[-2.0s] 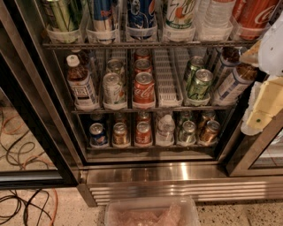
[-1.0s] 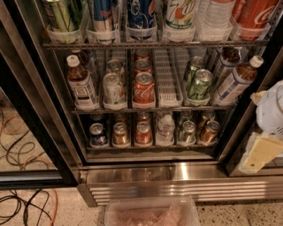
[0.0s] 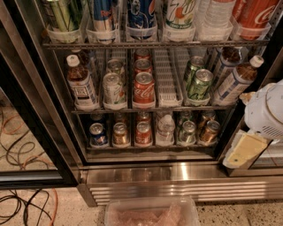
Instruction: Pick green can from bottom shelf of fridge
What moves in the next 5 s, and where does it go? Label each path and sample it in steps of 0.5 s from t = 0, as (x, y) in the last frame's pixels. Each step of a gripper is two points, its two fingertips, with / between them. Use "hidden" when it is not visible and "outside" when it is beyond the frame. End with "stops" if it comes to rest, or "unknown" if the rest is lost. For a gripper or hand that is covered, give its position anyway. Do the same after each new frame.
robot gripper: (226, 166)/(241, 97) (207, 162)/(231, 103) (193, 154)/(223, 99) (193, 161)/(222, 108) (193, 167)/(220, 117) (191, 172)/(217, 123) (181, 176)/(207, 130) (171, 177)/(198, 135) (172, 175)/(199, 134) (174, 171)/(201, 132) (177, 169)/(203, 131)

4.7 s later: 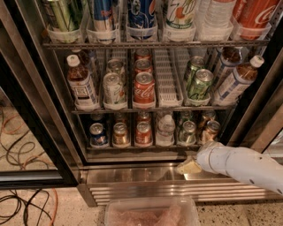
robot gripper: (176, 169)/(203, 131) (177, 169)/(203, 130) (177, 166)/(203, 128) (177, 163)/(204, 126) (175, 161)/(201, 123) (172, 159)/(197, 121) (172, 157)/(198, 120) (172, 152)/(199, 117) (173, 148)/(197, 118) (174, 144)/(195, 120) (177, 140)/(194, 121)

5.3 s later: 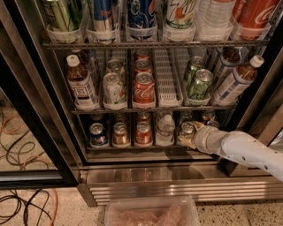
green can: (186, 132) (187, 133) (191, 133) (192, 133) (189, 134) (187, 138) (186, 148) (185, 156) (183, 159) (182, 162) (179, 159)
robot gripper: (178, 138)/(193, 122) (179, 138)/(194, 123) (183, 136)/(198, 123) (184, 137)/(199, 122) (182, 139)/(196, 122) (180, 143)/(193, 125) (180, 155)/(190, 134) (179, 165)/(188, 142) (178, 168)/(186, 145) (177, 172)/(184, 147) (174, 166)/(181, 143)

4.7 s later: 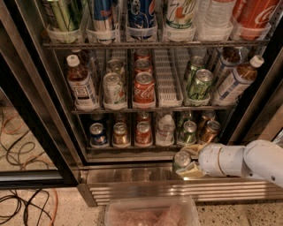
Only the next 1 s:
green can: (181, 163) (178, 156) (174, 149)
robot gripper: (176, 173)/(183, 148) (173, 163)/(180, 140) (170, 153)/(178, 132)

